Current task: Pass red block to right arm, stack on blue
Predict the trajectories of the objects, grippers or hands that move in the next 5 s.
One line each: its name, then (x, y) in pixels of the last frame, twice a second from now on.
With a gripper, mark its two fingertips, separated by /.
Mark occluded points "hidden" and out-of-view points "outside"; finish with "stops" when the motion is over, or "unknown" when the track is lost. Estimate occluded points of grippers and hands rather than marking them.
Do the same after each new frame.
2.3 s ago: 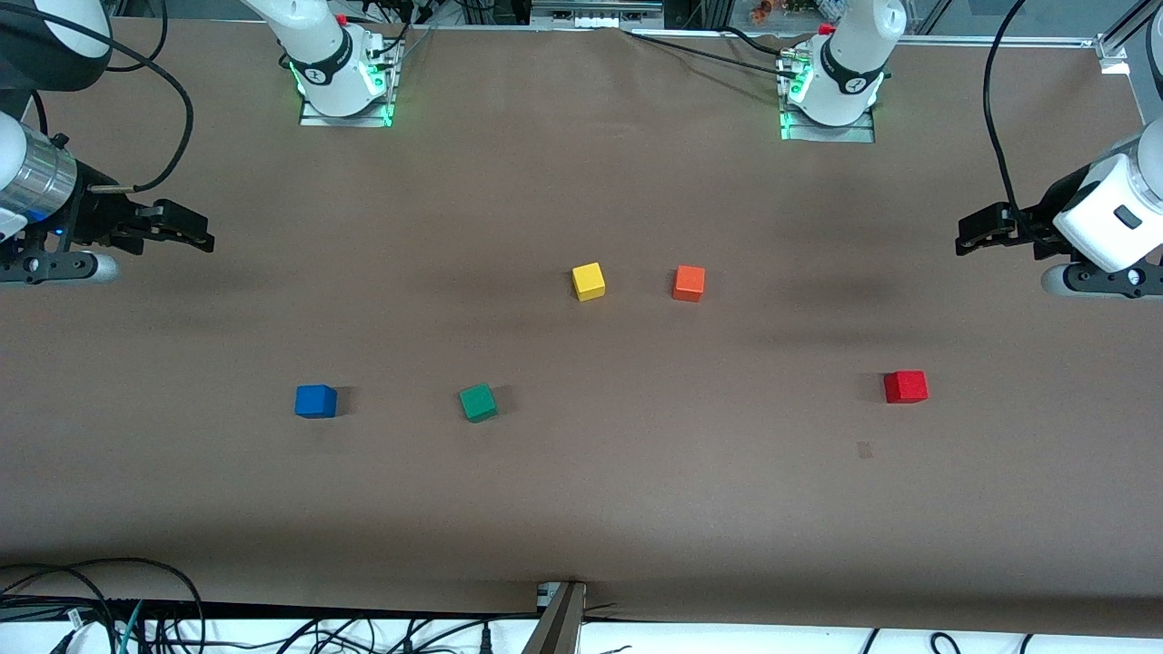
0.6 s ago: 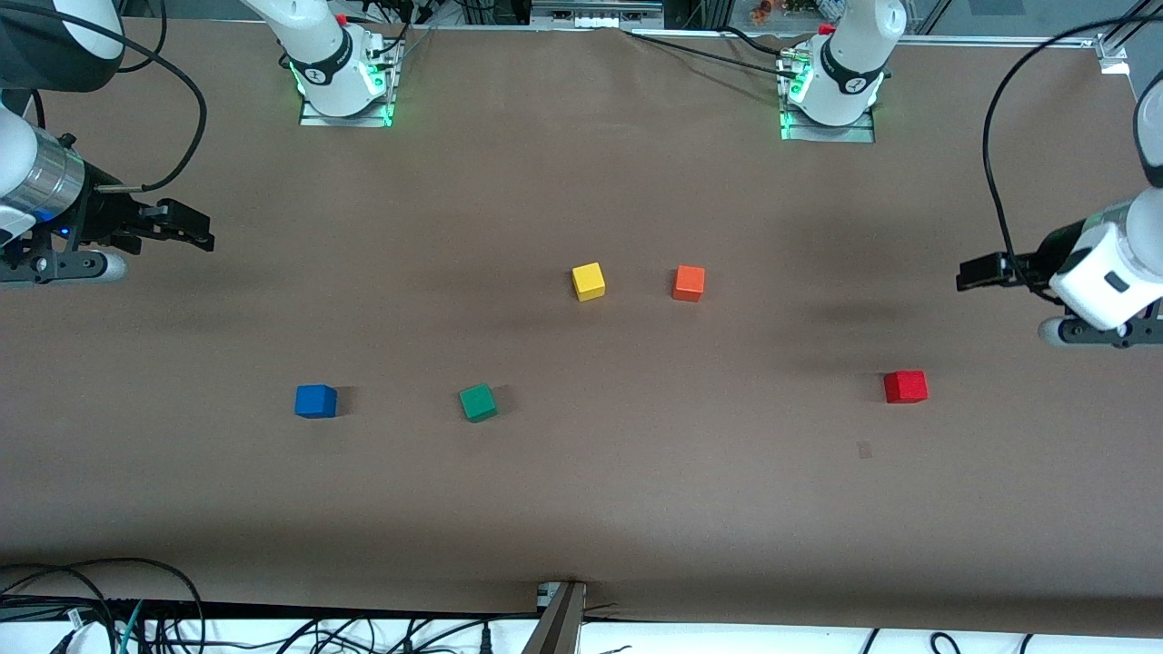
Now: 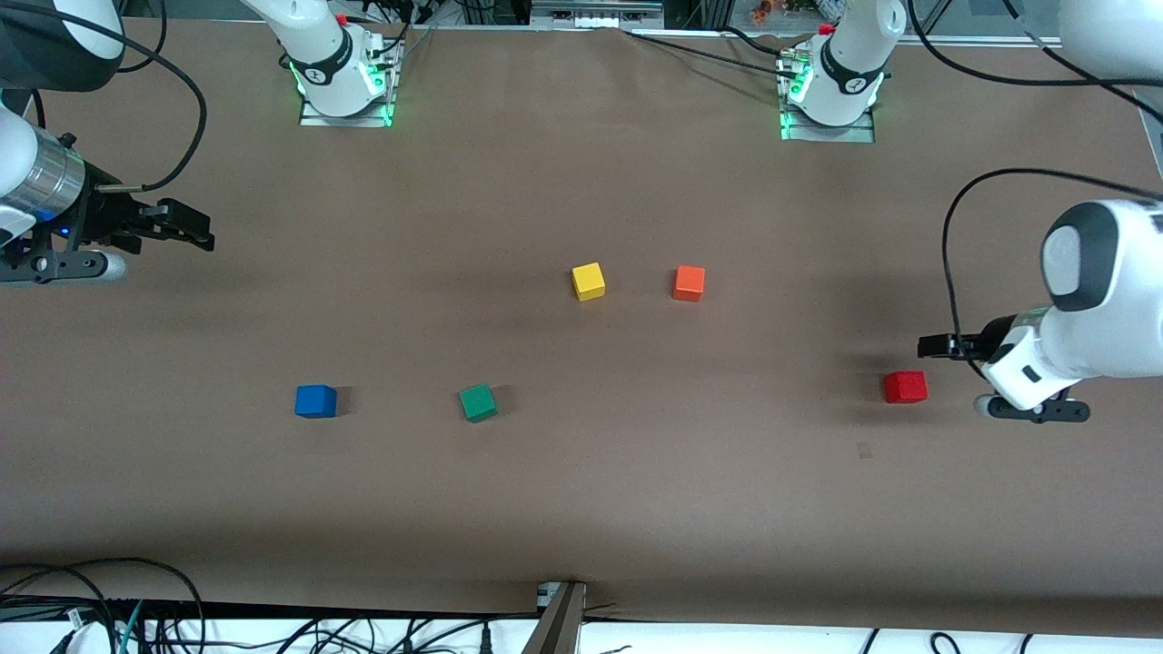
red block: (905, 387) (905, 387) (905, 387) (905, 387) (906, 387) (911, 387) (908, 382) (855, 370) (802, 357) (730, 346) (646, 335)
robot's left gripper: (920, 351)/(976, 354) (887, 367)/(939, 371) (879, 387)/(929, 392) (897, 393)/(946, 400) (889, 391)/(935, 398) (896, 395)/(925, 399) (913, 390)/(945, 397) (868, 371)/(900, 388) (804, 351)/(822, 382) (717, 329)/(725, 366) (641, 313)/(643, 355)
robot's right gripper: (141, 249)/(208, 246) (142, 248)/(208, 246) (144, 248)/(210, 245) (144, 248)/(211, 245) (144, 248)/(211, 245) (145, 248)/(211, 245) (168, 248)/(231, 242) (230, 245)/(279, 235) (300, 243)/(328, 229) (338, 246)/(336, 238) (365, 288)/(333, 289)

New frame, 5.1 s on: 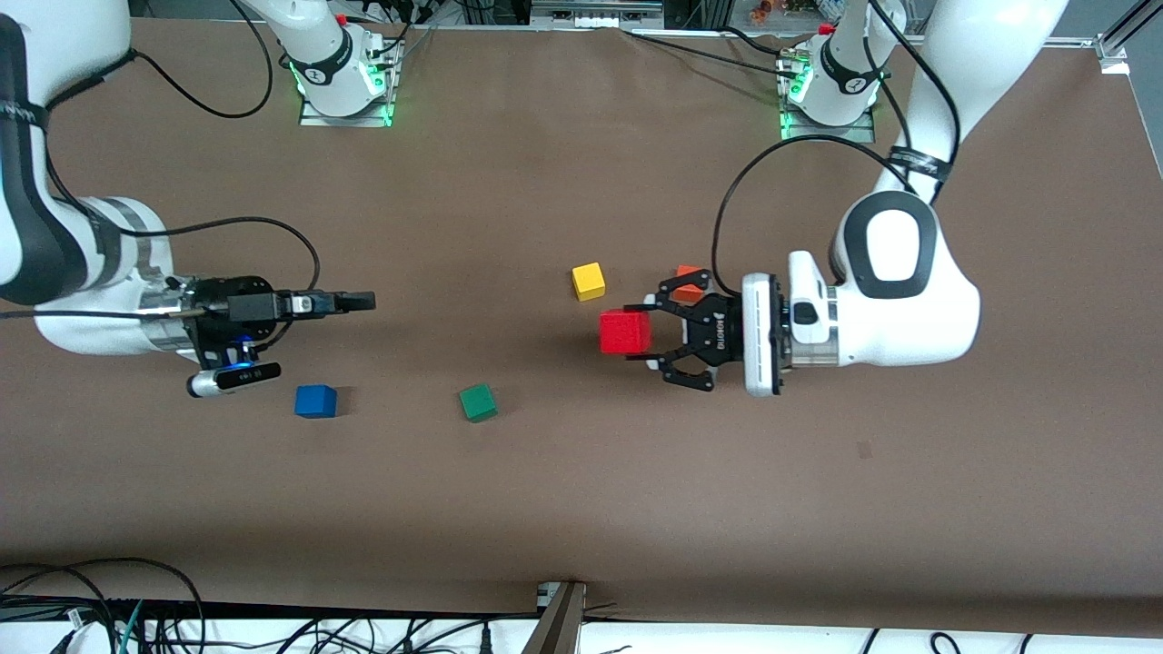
red block: (625, 332) (544, 328) (531, 329) (521, 336) (521, 345) (529, 354) (529, 355) (529, 356) (528, 356) (521, 357) (499, 359)
robot's left gripper: (621, 310)/(623, 353) (538, 305)/(543, 348) (529, 306)/(534, 348) (511, 311)/(516, 354) (517, 321)/(522, 364) (526, 335)/(533, 377) (527, 335)/(534, 378) (527, 336)/(534, 378) (526, 336)/(533, 378) (525, 336)/(531, 378) (528, 322)/(539, 389)
robot's right gripper: (375, 300)/(340, 302) (421, 333)/(383, 335) (479, 360)/(445, 364) (533, 370)/(508, 376) (542, 373)/(517, 379) (538, 376)/(512, 383) stops

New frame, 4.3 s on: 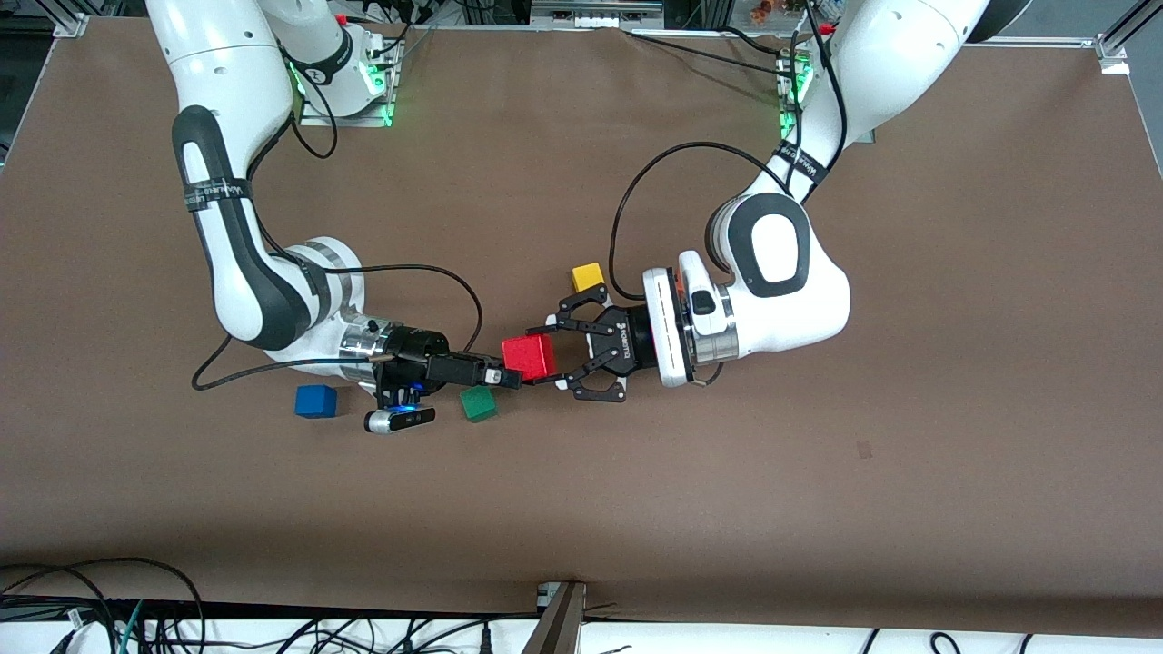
red block: (527, 356) (506, 358) (485, 361) (437, 355) (381, 342) (328, 328) (284, 324) (270, 336) (274, 352) (282, 359) (284, 372)
robot's left gripper: (525, 336)/(532, 378) (525, 329)/(534, 383) (533, 324)/(547, 395) (555, 332)/(568, 399) (654, 343)/(675, 399) (763, 347)/(800, 388) (899, 349)/(959, 382) (1006, 315)/(1079, 339) (974, 266)/(1043, 276) (980, 239)/(1054, 250) (973, 240)/(1046, 251)
robot's right gripper: (538, 377)/(525, 379) (536, 378)/(523, 380) (504, 385)/(491, 386) (442, 376)/(432, 374) (386, 368)/(384, 363) (320, 350)/(330, 343) (266, 341)/(289, 339) (248, 355)/(278, 354) (253, 372)/(284, 372) (268, 374)/(298, 374) (264, 385)/(295, 384)

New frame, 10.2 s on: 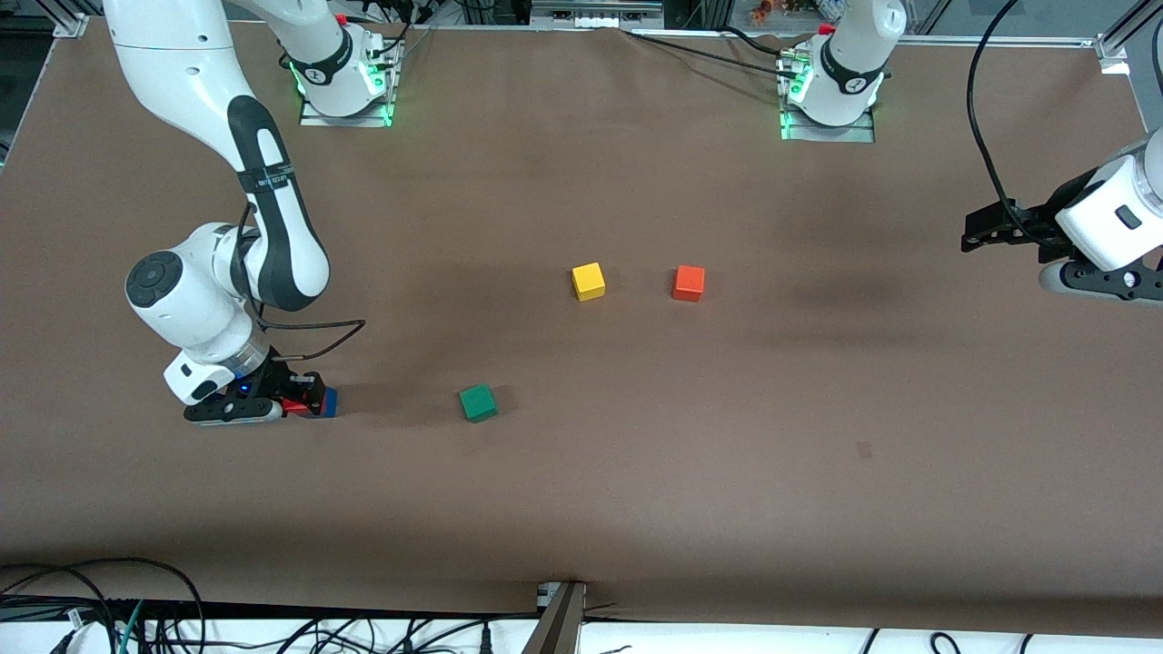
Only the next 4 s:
robot's right gripper: (287, 413)/(316, 411) (286, 413)/(315, 411) (284, 413)/(314, 411) (272, 412)/(321, 409) (276, 413)/(325, 408) (218, 393)/(273, 386) (175, 353)/(233, 349) (125, 263)/(190, 260) (89, 239)/(155, 240)

